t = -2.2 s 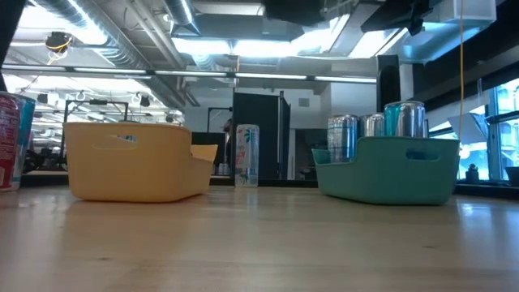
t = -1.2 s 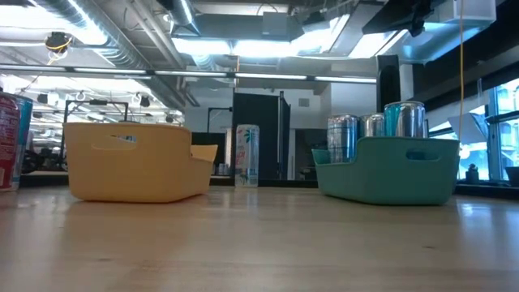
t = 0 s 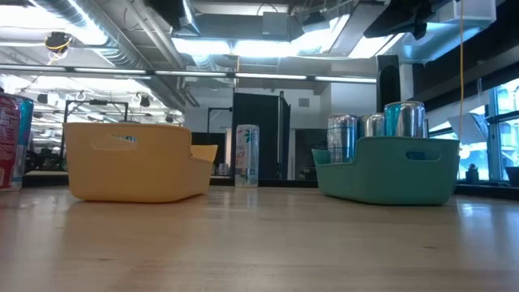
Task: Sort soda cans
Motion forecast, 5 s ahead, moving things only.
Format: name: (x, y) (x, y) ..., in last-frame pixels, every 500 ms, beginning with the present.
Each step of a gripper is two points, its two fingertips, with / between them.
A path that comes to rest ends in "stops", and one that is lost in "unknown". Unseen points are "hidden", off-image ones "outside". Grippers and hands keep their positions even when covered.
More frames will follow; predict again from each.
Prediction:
robot's left gripper: (180, 31)/(184, 19) (186, 25)/(189, 13) (157, 25)/(157, 13) (132, 6)/outside (88, 44)/(86, 27) (49, 77)/(29, 63) (27, 99)/(6, 89) (29, 105)/(9, 100) (32, 100)/(15, 94) (9, 113)/outside (18, 120)/outside

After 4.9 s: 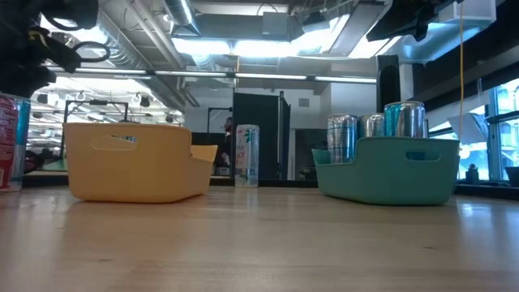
blue and silver slim can: (13, 144) (17, 142) (48, 119) (124, 71) (209, 36) (269, 24) (280, 18) (309, 53) (338, 98) (355, 129) (360, 141)
robot's left gripper: (11, 119)/outside (24, 120)/(2, 117) (55, 104)/(41, 102) (124, 49)/(123, 40) (203, 29)/(208, 15) (255, 10)/outside outside (306, 19)/outside (334, 68)/(347, 54) (358, 98)/(374, 89) (360, 106)/(376, 99)
robot's right gripper: (367, 40)/(367, 40) (367, 39)/(367, 39) (367, 40)/(367, 40) (365, 38)/(365, 38) (337, 35)/(337, 36) (308, 31)/(308, 31) (305, 37)/(305, 37) (343, 5)/(343, 5) (354, 14)/(354, 14) (356, 18)/(356, 19) (356, 25)/(356, 25)

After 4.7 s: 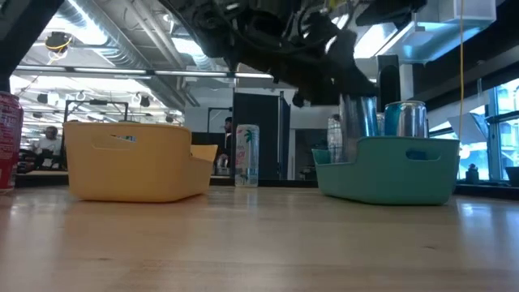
blue and silver slim can: (359, 138) (360, 142) (361, 147) stops
robot's left gripper: (361, 102)/(377, 94) (360, 116)/(377, 110) (359, 119)/(377, 112) (353, 94)/(373, 82) (337, 25)/(354, 2) (324, 15)/outside (272, 50)/(295, 44) (235, 89)/(260, 83) (234, 98)/(259, 93) (236, 124)/(261, 121) (236, 138)/(261, 136)
robot's right gripper: (356, 24)/(356, 24) (356, 25)/(356, 25) (357, 25)/(357, 26) (357, 26)/(357, 26) (359, 30)/(359, 30) (361, 33)/(361, 33) stops

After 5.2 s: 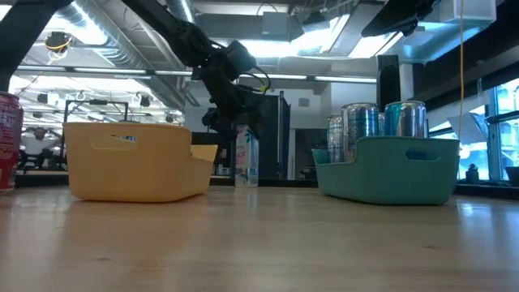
white can with palm tree: (247, 156) (246, 156) (251, 137) (225, 82) (191, 79) (183, 120) (187, 141) (205, 148) (215, 148) stops
yellow plastic basket: (140, 162) (140, 162) (140, 162) (140, 162) (140, 162) (141, 161) (149, 157) (177, 164) (187, 165) stops
robot's left gripper: (236, 140)/(261, 139) (239, 140)/(258, 139) (247, 120)/(262, 118) (229, 56)/(242, 47) (198, 61)/(210, 49) (186, 105)/(202, 98) (189, 123)/(205, 117) (204, 127)/(220, 125) (216, 127)/(230, 126) (215, 127)/(231, 126) (213, 114)/(230, 112)
robot's right gripper: (363, 36)/(363, 36) (363, 36)/(363, 37) (363, 36)/(363, 37) (364, 38)/(364, 38) (363, 39)/(363, 40) (359, 43)/(359, 44) (356, 47)/(356, 47) stops

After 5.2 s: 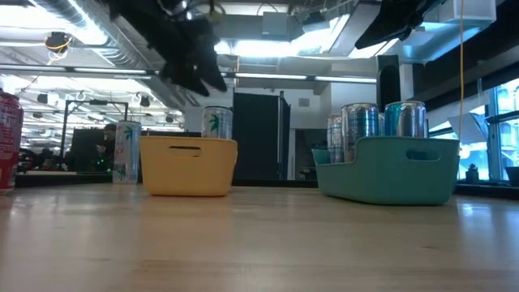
robot's left gripper: (210, 95)/(226, 91) (187, 52)/(202, 43) (182, 42)/(200, 35) (140, 67)/(166, 71) (138, 70)/(164, 74) (147, 73)/(172, 77) (128, 96)/(152, 108) (122, 105)/(145, 119) (121, 118)/(143, 132) (120, 129)/(140, 146) (122, 133)/(140, 147)
robot's right gripper: (356, 48)/(356, 48) (356, 48)/(356, 48) (356, 48)/(356, 48) (356, 48)/(356, 48) (356, 48)/(356, 49) (356, 49)/(356, 49) (356, 61)/(356, 61) (356, 66)/(356, 66) stops

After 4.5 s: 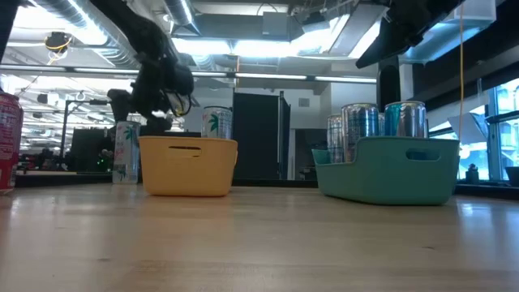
white can with palm tree: (126, 152) (127, 152) (128, 152) (128, 152) (128, 152) (130, 152) (130, 152) (127, 152) (126, 152) (127, 152) (141, 131)
robot's left gripper: (120, 129)/(140, 146) (122, 133)/(140, 147) (123, 135)/(139, 147) (122, 138)/(139, 149) (122, 137)/(138, 148) (123, 136)/(137, 148) (122, 139)/(140, 150) (123, 141)/(142, 152) (122, 141)/(141, 152) (124, 142)/(137, 149) (132, 129)/(144, 136)

